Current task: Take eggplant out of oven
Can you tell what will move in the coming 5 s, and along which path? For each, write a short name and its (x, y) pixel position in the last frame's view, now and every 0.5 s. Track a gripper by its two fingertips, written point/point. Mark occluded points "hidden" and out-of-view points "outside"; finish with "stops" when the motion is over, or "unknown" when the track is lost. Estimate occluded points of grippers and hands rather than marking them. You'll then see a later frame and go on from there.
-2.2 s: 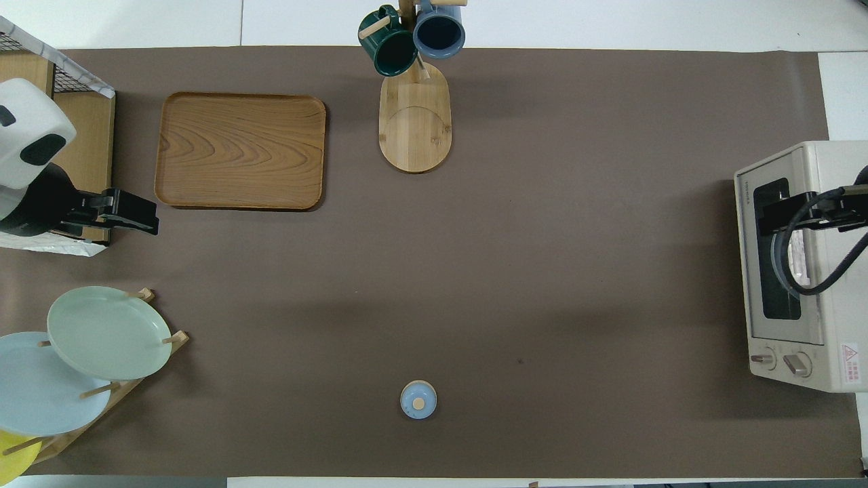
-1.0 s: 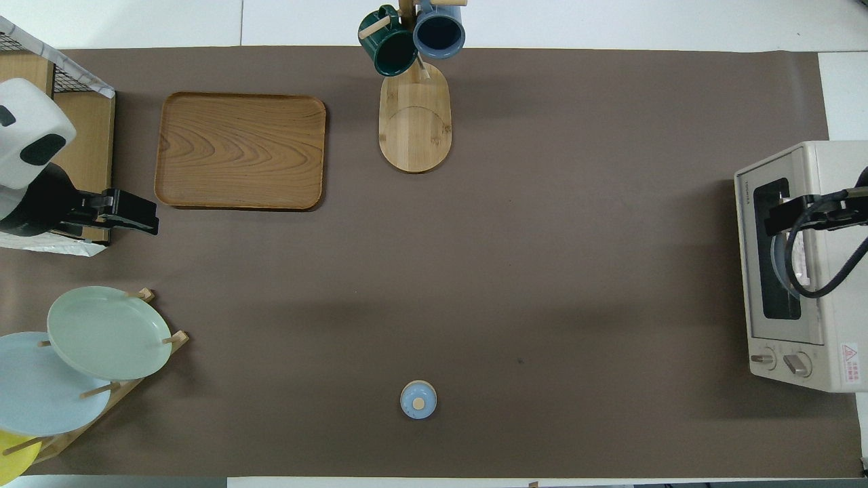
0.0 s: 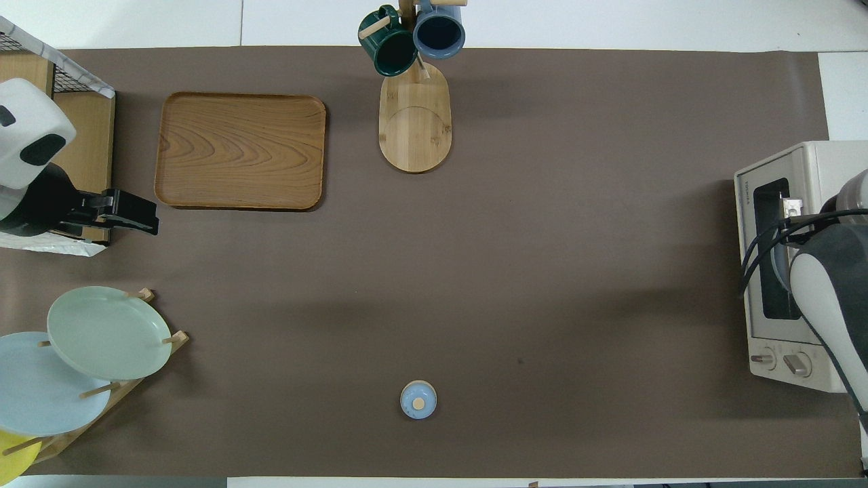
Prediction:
toaster oven door: (779, 248) (776, 248) (754, 250) (723, 252) (708, 254) stops
robot's right gripper: (806, 243)/(805, 243) (801, 246)/(801, 246) (756, 246)/(755, 246) (683, 241)/(682, 241) (657, 244)/(656, 244) (649, 236)/(649, 236) (668, 230)/(648, 230) (724, 253)/(707, 253) (730, 259)/(713, 259) (735, 256)/(718, 257) (737, 252)/(720, 253)

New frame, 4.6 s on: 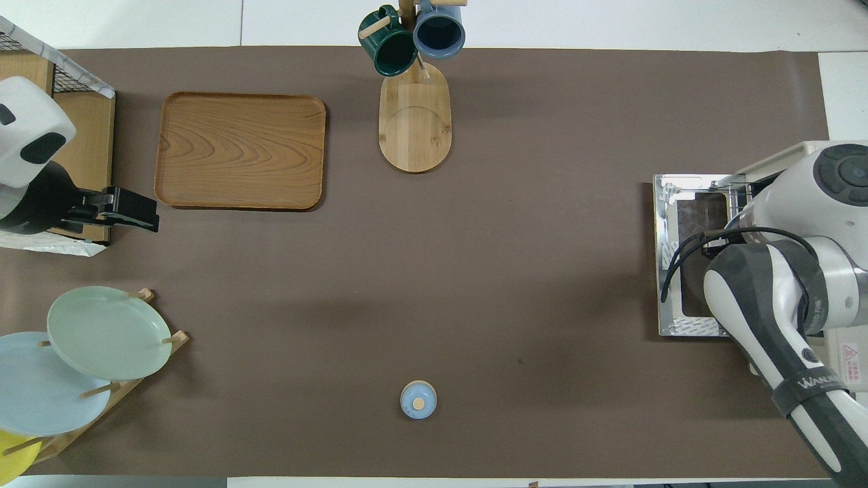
light blue plate: hidden hidden (777, 248) (772, 249) hidden (495, 230) (452, 242) (419, 250) stops
dark purple eggplant: hidden hidden hidden hidden hidden (517, 232) (467, 242) (423, 249) stops
robot's left gripper: (149, 221)/(78, 223) (149, 216)/(77, 219) (149, 216)/(77, 218) (149, 216)/(77, 218) (149, 214)/(77, 216) (149, 213)/(77, 215) (149, 209)/(77, 211) (149, 208)/(77, 211) (165, 205)/(95, 207) (286, 205)/(225, 204) (404, 224)/(351, 217)
robot's right gripper: (738, 255)/(721, 256) (734, 252)/(717, 253) (723, 252)/(707, 253) (718, 258)/(716, 258) (628, 241)/(627, 241) (455, 230)/(454, 230) (379, 253)/(378, 253) (378, 227)/(351, 223) (477, 224)/(477, 224) (611, 238)/(610, 238) (633, 258)/(632, 258)

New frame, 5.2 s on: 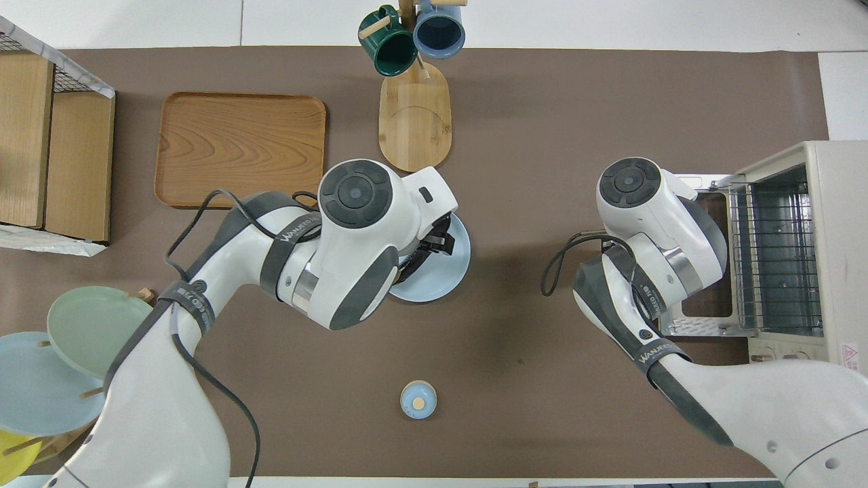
toaster oven door: (701, 255) (703, 255) (716, 253) (746, 250) (772, 248) stops
dark purple eggplant: (419, 245) hidden hidden hidden (375, 210) (290, 161) (250, 150) stops
robot's left gripper: (437, 245)/(388, 234) (451, 259)/(405, 245) (444, 259)/(405, 248) (427, 249)/(412, 245) (391, 206)/(375, 205) (281, 156)/(265, 159) (249, 145)/(234, 148) (251, 149)/(237, 153) (249, 130)/(201, 139) (167, 141)/(104, 154) (144, 210)/(72, 221)
robot's right gripper: (643, 256)/(642, 256) (651, 254)/(650, 254) (674, 254)/(673, 254) (735, 253)/(734, 253) (784, 252)/(784, 253) (793, 265)/(792, 265) (800, 254)/(784, 256) (818, 237)/(751, 244) (807, 222)/(737, 230) (804, 224)/(734, 231) (827, 227)/(755, 227)

